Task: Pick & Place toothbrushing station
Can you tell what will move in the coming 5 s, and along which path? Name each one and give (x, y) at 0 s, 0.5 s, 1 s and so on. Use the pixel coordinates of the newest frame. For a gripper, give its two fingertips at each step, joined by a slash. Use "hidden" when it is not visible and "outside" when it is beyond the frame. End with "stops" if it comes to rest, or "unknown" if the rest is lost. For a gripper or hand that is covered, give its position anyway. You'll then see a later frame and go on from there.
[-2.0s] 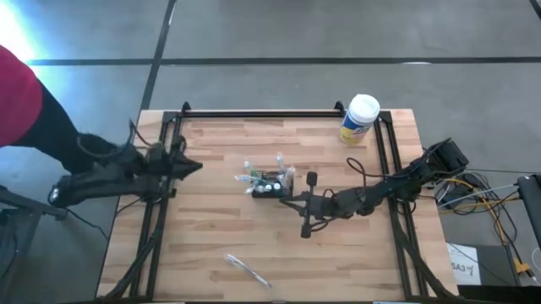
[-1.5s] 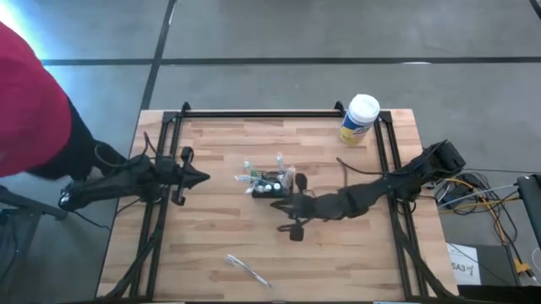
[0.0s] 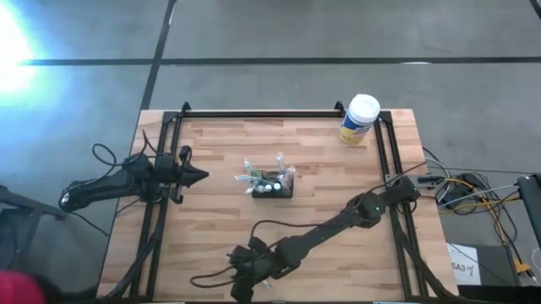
white wrapped toothbrush: (248, 270) (248, 270) (248, 269) (247, 259) (241, 241) (254, 213) (276, 196) (286, 191) (292, 183) (291, 177) (291, 175)
robot's left gripper: (209, 174)/(209, 175) (211, 176)/(211, 176) (211, 177)/(211, 177) (211, 177)/(211, 177) (211, 177)/(211, 177) (211, 176)/(211, 177) (211, 175)/(211, 176) (216, 168)/(216, 168) (253, 160)/(253, 166) (276, 167)/(274, 177) (286, 161)/(284, 173)
robot's right gripper: (231, 278)/(235, 269) (240, 276)/(244, 266) (249, 274)/(252, 265) (253, 259)/(254, 258) (245, 245)/(245, 244) (260, 214)/(260, 213) (278, 196)/(278, 196) (286, 193)/(286, 193) (292, 183)/(292, 182) (292, 178)/(292, 177) (291, 177)/(292, 177)

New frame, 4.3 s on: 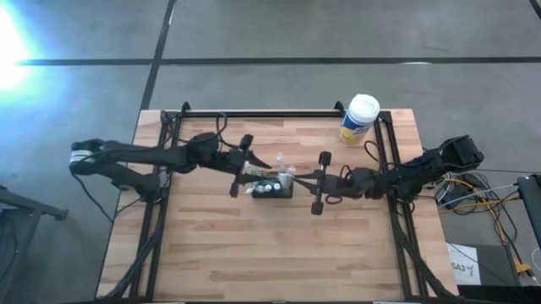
white wrapped toothbrush: (292, 177) (291, 176) (290, 175) (290, 174) (288, 171) (282, 162) (283, 165) stops
robot's left gripper: (269, 165)/(267, 176) (282, 161)/(281, 172) (288, 162)/(286, 174) (290, 171)/(289, 174) (287, 170)/(287, 171) (276, 147)/(276, 148) (281, 154)/(281, 155) (288, 162)/(288, 163) (290, 167)/(290, 168) (288, 159)/(288, 170) (285, 156)/(286, 168)
robot's right gripper: (293, 178)/(293, 178) (291, 177)/(291, 177) (291, 177)/(292, 176) (291, 177)/(291, 177) (290, 180)/(292, 170) (296, 178)/(298, 168) stops

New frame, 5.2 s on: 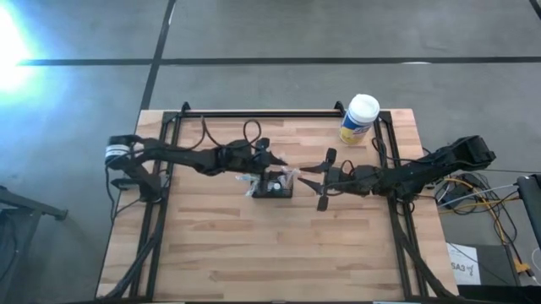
robot's left gripper: (288, 162)/(288, 171) (290, 163)/(290, 170) (290, 158)/(290, 175) (289, 154)/(291, 172) (287, 153)/(287, 171) (258, 144)/(257, 164) (217, 161)/(217, 163) (216, 161)/(216, 161) (210, 155)/(210, 155) (212, 160)/(212, 160) (213, 174)/(213, 174)
robot's right gripper: (298, 178)/(299, 170) (298, 178)/(299, 170) (296, 178)/(298, 170) (280, 177)/(282, 170) (282, 168)/(284, 164) (282, 172)/(283, 168) (285, 197)/(285, 194) (311, 175)/(311, 175) (329, 165)/(329, 165) (336, 162)/(336, 162) (333, 166)/(333, 166)

